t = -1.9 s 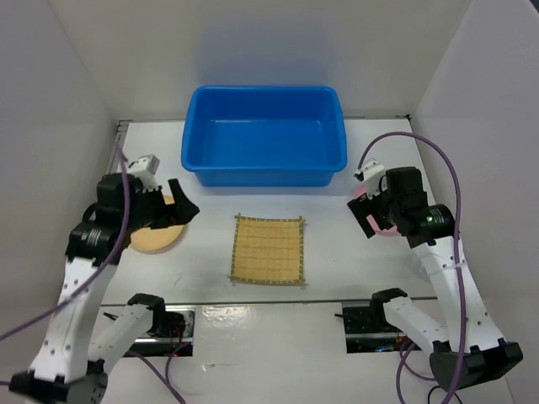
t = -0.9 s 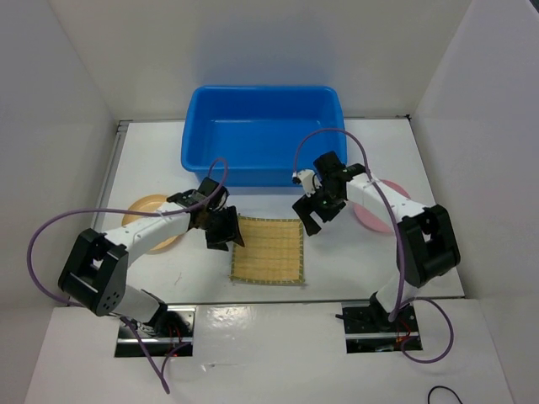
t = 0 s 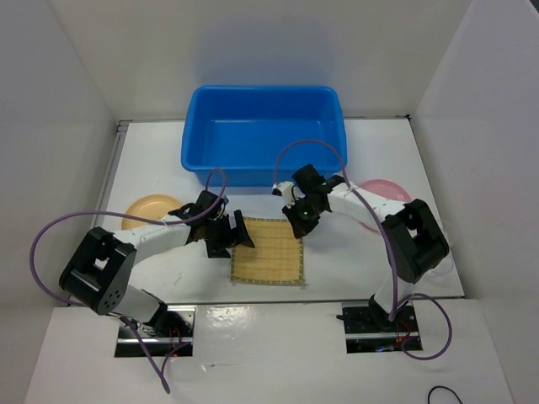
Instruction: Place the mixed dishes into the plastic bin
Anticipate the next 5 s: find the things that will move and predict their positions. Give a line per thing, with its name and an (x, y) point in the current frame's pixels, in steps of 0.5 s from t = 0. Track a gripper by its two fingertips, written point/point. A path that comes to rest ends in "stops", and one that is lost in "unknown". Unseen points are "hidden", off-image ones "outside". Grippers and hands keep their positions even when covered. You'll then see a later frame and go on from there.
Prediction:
woven bamboo mat: (268, 250) (268, 249) (270, 248) (272, 245) (273, 182) (274, 117) (279, 130) (285, 146) stops
robot's left gripper: (231, 255)/(253, 246) (229, 257)/(250, 246) (249, 253)/(261, 245) (260, 243)/(260, 242) (252, 196)/(253, 196) (256, 111)/(257, 110) (265, 138)/(265, 137) (270, 152)/(277, 144) (252, 149)/(264, 132) (200, 123)/(224, 109) (103, 212)/(125, 191)
robot's right gripper: (296, 237)/(296, 237) (295, 239)/(295, 239) (295, 238)/(295, 238) (301, 232)/(301, 232) (364, 185)/(364, 185) (393, 190)/(393, 190) (395, 189)/(395, 189) (394, 189)/(396, 189) (389, 189)/(393, 189) (383, 190)/(393, 188) (378, 191)/(389, 189)

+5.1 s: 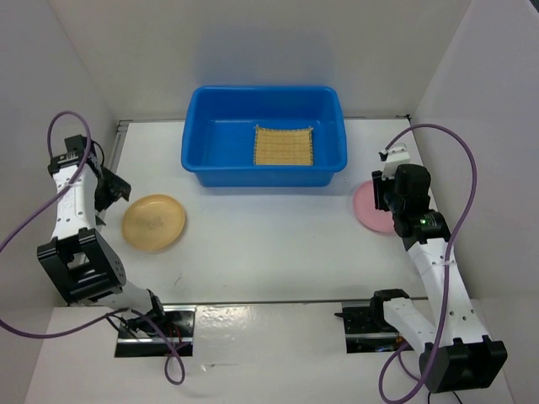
light orange plate: (154, 222) (154, 222) (157, 213) (137, 106) (245, 96) (286, 123) (283, 134) (281, 139) stops
robot's left gripper: (103, 223)/(124, 201) (121, 251)/(137, 229) (140, 238)/(140, 238) (123, 141)/(123, 141) (234, 102)/(234, 102) (269, 149)/(269, 149) (262, 155)/(266, 150) (251, 140)/(269, 124) (220, 128)/(250, 122) (182, 184)/(208, 173) (171, 188)/(196, 176)
robot's right gripper: (378, 191)/(389, 189) (376, 191)/(388, 189) (375, 191)/(389, 189) (375, 191)/(389, 189) (376, 192)/(390, 189) (376, 192)/(391, 189) (374, 193)/(396, 189) (373, 210)/(400, 197) (365, 241)/(381, 223) (362, 239)/(375, 220) (375, 216)/(375, 216)

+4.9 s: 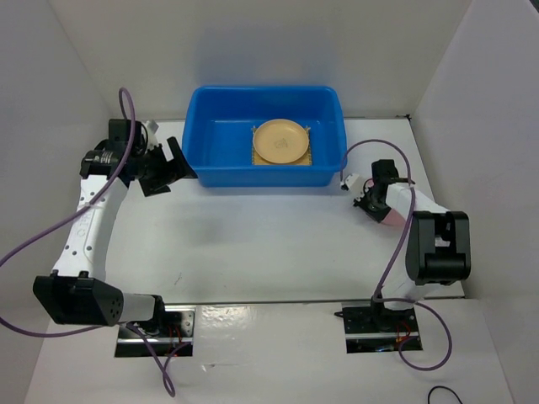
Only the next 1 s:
pink plate: (391, 202) (339, 171) (288, 140)
robot's left gripper: (171, 188)/(196, 175) (168, 186)/(192, 172) (156, 197)/(183, 183)
robot's right gripper: (375, 218)/(375, 218) (375, 140)/(375, 140) (272, 151)/(272, 151)

